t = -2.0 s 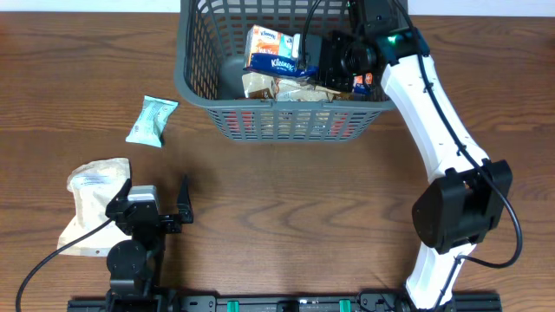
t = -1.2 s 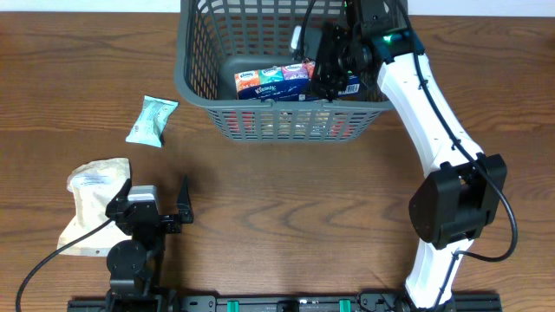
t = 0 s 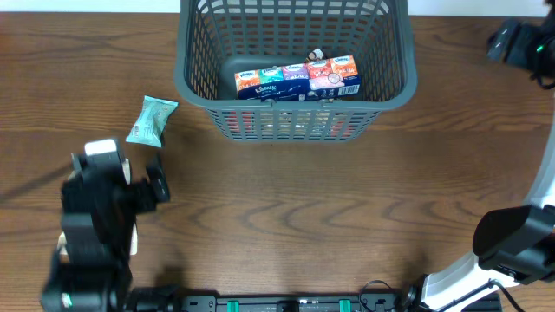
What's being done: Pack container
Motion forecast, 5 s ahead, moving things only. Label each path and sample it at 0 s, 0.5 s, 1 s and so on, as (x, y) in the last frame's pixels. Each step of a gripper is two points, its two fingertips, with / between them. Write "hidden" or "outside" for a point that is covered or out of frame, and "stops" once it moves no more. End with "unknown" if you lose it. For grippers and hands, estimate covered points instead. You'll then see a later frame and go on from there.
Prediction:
small teal packet: (152, 121) (152, 121) (152, 121) (152, 121) (152, 121) (152, 121) (152, 121) (153, 122) (155, 122) (154, 116) (184, 65)
robot's left gripper: (96, 159)/(153, 152) (56, 118)/(116, 111) (75, 132)/(125, 123) (82, 120)/(129, 116) (111, 115)/(153, 116) (122, 118)/(161, 121) (127, 111)/(165, 116) (141, 115)/(171, 122) (152, 122)/(163, 125) (150, 114)/(156, 114) (107, 36)/(115, 36)
robot's right gripper: (489, 44)/(537, 59) (435, 107)/(471, 123) (414, 122)/(450, 136) (397, 118)/(433, 128) stops

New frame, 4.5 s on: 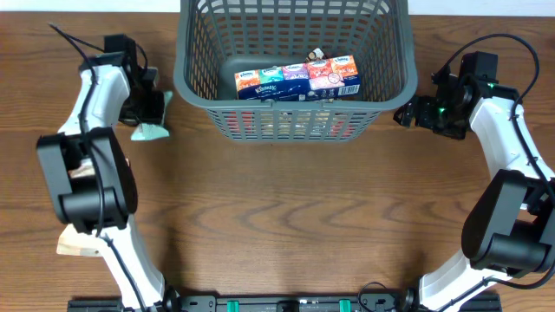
small teal packet: (154, 116) (184, 65) (215, 14) (274, 18) (287, 36) hidden (236, 80) stops
robot's left gripper: (150, 114)/(156, 114) (107, 36)/(115, 36) (179, 1)/(187, 5) (251, 1)/(258, 15) (266, 54)/(269, 66) (259, 43)/(272, 87) outside/(210, 35) (61, 16)/(124, 36) (41, 141)/(100, 134) (76, 206)/(131, 200) (77, 197)/(127, 205)

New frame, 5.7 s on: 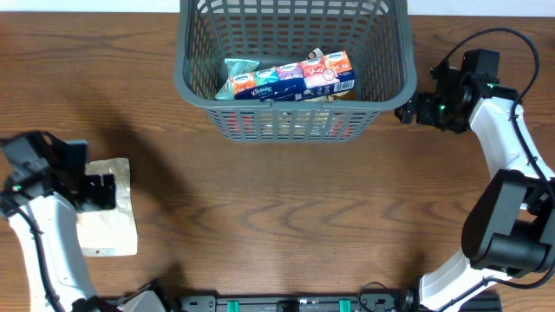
flat beige pouch: (100, 208) (100, 208) (100, 208) (104, 206) (111, 203) (113, 197) (111, 151) (116, 70) (146, 16) (236, 13) (302, 30)
robot's left gripper: (59, 192)/(108, 191) (72, 198)/(118, 198) (77, 197)/(121, 197) (88, 196)/(130, 196) (105, 191)/(121, 191) (108, 186)/(113, 186) (104, 140)/(108, 140) (102, 34)/(104, 35) outside outside (290, 37)/(290, 40)

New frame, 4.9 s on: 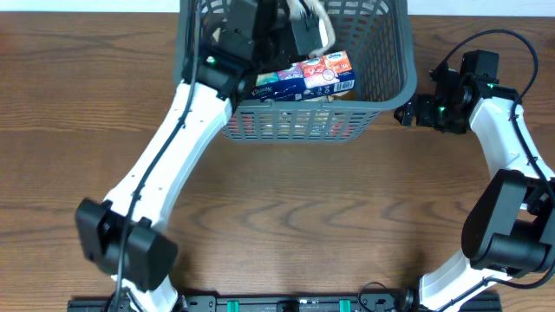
flat beige pouch: (305, 24) (287, 54) (276, 71) hidden (264, 68) stops
robot's left gripper: (290, 24)/(291, 26) (288, 52)/(288, 54) (283, 29)/(287, 75) (257, 3)/(280, 46) outside outside outside (66, 102)/(131, 95) (87, 149)/(149, 147) (131, 160)/(184, 168) (133, 159)/(186, 168)
robot's right gripper: (398, 114)/(434, 120) (398, 114)/(434, 121) (397, 116)/(434, 122) (399, 109)/(436, 114) (427, 41)/(470, 43) outside outside (429, 101)/(486, 107) (389, 166)/(439, 165) (385, 179)/(434, 178) (385, 179)/(434, 179)

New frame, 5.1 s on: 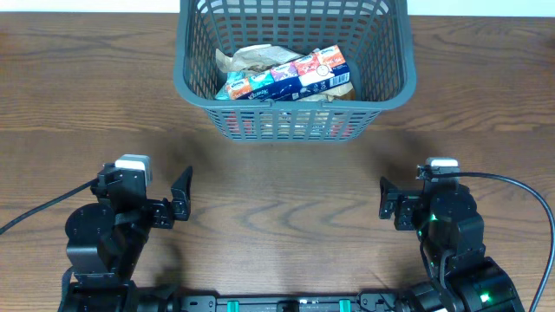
robot's right gripper: (385, 179)/(434, 179) (387, 181)/(437, 181) (411, 167)/(463, 173) (405, 169)/(454, 173) (391, 175)/(437, 174) (380, 179)/(425, 174) (382, 179)/(429, 174) stops

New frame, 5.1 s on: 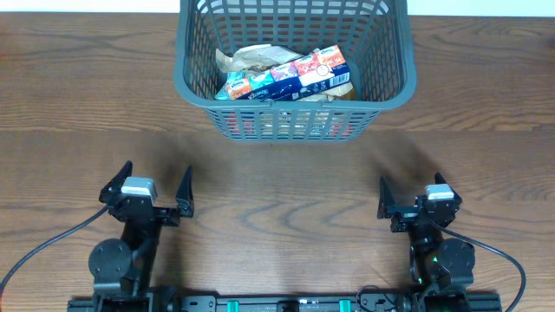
robot's left gripper: (132, 162)/(185, 169) (115, 168)/(169, 166) (123, 175)/(173, 173) (126, 177)/(176, 175) stops

